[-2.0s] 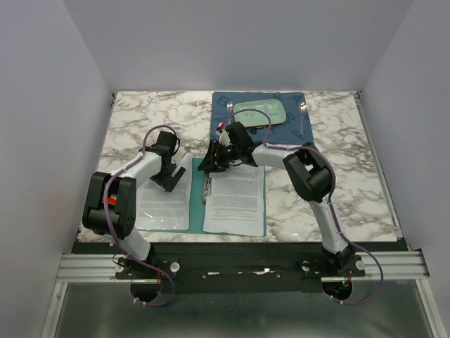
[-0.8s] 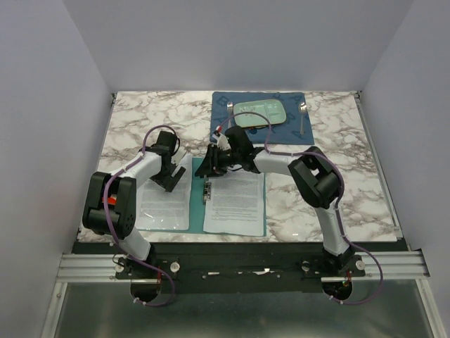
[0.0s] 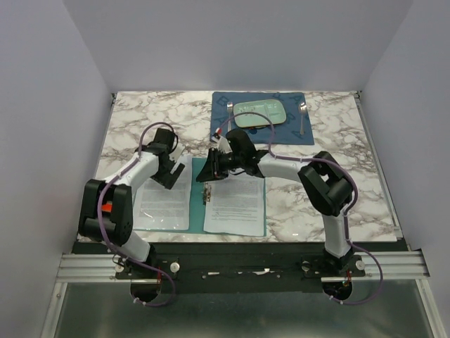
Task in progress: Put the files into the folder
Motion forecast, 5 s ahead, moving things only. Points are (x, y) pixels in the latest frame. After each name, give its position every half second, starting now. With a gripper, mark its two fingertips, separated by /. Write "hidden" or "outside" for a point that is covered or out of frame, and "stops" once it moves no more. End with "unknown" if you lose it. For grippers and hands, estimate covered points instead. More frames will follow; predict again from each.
robot's left gripper: (146, 174)/(165, 185) (140, 142)/(164, 149) (160, 154)/(180, 161) (169, 160)/(187, 168) (171, 162)/(189, 170) (169, 161)/(188, 170) (176, 163)/(197, 173) (194, 158)/(214, 169) (202, 167)/(221, 177) stops
robot's right gripper: (197, 180)/(199, 181) (202, 169)/(202, 169) (249, 168)/(263, 171) (256, 174)/(270, 178) (251, 172)/(265, 175) (249, 172)/(262, 175) (246, 171)/(264, 176) (252, 169)/(269, 172) (247, 176)/(256, 176) (232, 183)/(232, 183) (221, 186)/(221, 186)

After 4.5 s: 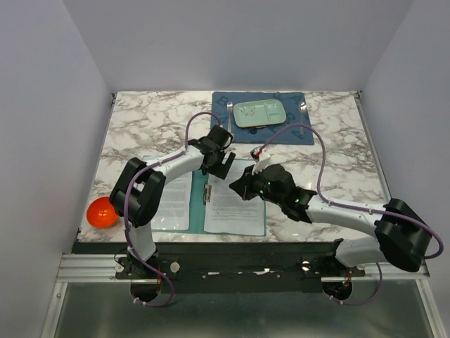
robot's right gripper: (231, 184)/(231, 184) (221, 186)/(221, 186) (211, 179)/(211, 179) (208, 181)/(208, 181) (206, 181)/(206, 181) (203, 184)/(203, 184) (202, 189)/(202, 189) (203, 191)/(203, 191) stops

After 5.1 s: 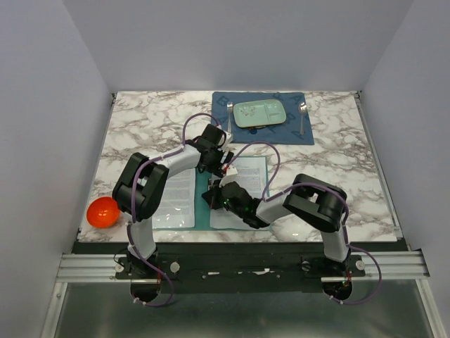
robot's left gripper: (204, 167)/(221, 175) (204, 167)/(221, 176) (203, 167)/(220, 176) (202, 167)/(219, 175) (202, 167)/(219, 175) (201, 168)/(218, 176) (200, 162)/(219, 170) (161, 148)/(183, 154) (151, 172)/(171, 178) (153, 178)/(172, 184) (153, 178)/(172, 184)
robot's right gripper: (204, 194)/(204, 194) (203, 196)/(203, 196) (202, 195)/(202, 195) (202, 194)/(202, 194) (202, 193)/(202, 193) (201, 189)/(207, 189) (206, 186)/(213, 185) (198, 183)/(203, 182) (210, 193)/(215, 192) (205, 191)/(211, 189) (205, 193)/(211, 191)

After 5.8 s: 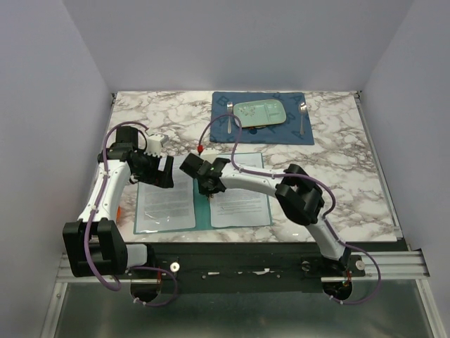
teal folder with printed pages: (202, 192) (222, 197) (233, 195) (231, 188) (230, 185) (228, 185) (225, 184) (223, 185) (219, 188) (212, 189) (212, 188)
robot's left gripper: (153, 179)/(173, 185) (153, 178)/(172, 183) (150, 175)/(169, 178) (152, 176)/(170, 178) (157, 176)/(173, 176) (160, 176)/(175, 176) (164, 176)/(177, 175) (165, 175)/(178, 174) (165, 176)/(178, 174) (163, 167)/(177, 165) (162, 165)/(172, 164)
robot's right gripper: (208, 192)/(210, 191) (233, 199)/(234, 199) (240, 187)/(241, 187) (239, 181)/(240, 181) (241, 180)/(241, 180) (238, 180)/(238, 180) (236, 177)/(236, 177) (235, 182)/(235, 182) (224, 193)/(224, 193) (209, 193)/(218, 195) (215, 185)/(225, 186)

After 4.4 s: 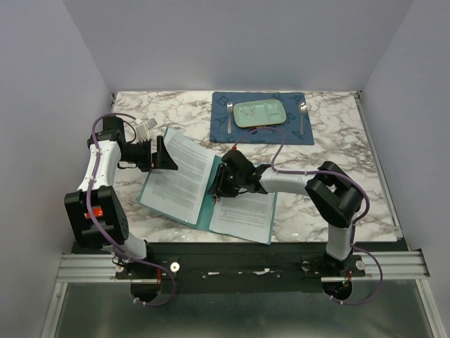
robot's left gripper: (164, 169)/(177, 167) (161, 164)/(171, 163) (167, 160)/(170, 161) (164, 151)/(166, 152) (158, 160)/(173, 162) (148, 165)/(162, 166) (144, 173)/(157, 173) (143, 174)/(156, 174) (143, 175)/(156, 175) (142, 175)/(158, 175) (146, 178)/(162, 176)
robot's right gripper: (209, 192)/(217, 195) (212, 186)/(221, 187) (255, 196)/(266, 199) (267, 208)/(279, 212) (266, 203)/(280, 208) (217, 186)/(228, 187) (213, 188)/(222, 189) (214, 192)/(223, 193) (216, 193)/(222, 193) (223, 193)/(223, 193) (227, 185)/(227, 185)

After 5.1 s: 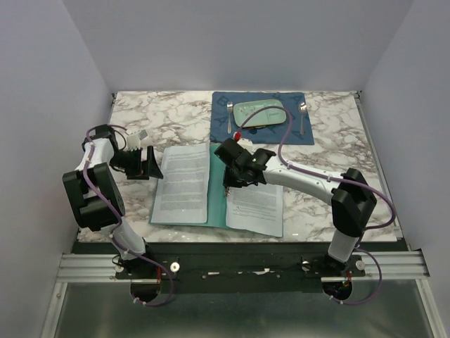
teal folder with printed pages: (219, 189) (221, 188) (217, 185) (215, 182) (213, 181) (203, 179) (191, 176) (195, 175) (198, 178) (200, 179) (204, 180)
robot's left gripper: (147, 178)/(162, 176) (149, 176)/(163, 174) (152, 176)/(165, 174) (161, 178)/(171, 174) (164, 172)/(168, 170) (164, 171)/(164, 171) (151, 164)/(151, 164) (166, 160)/(166, 160) (165, 161)/(165, 161) (164, 161)/(164, 161) (181, 163)/(196, 165)
robot's right gripper: (227, 184)/(227, 184) (229, 183)/(229, 183) (228, 179)/(228, 179) (226, 178)/(226, 178) (224, 179)/(224, 179) (218, 178)/(228, 181) (242, 181)/(254, 185) (247, 194)/(251, 196) (247, 194)/(254, 197) (253, 196)/(260, 199) (246, 195)/(250, 196)

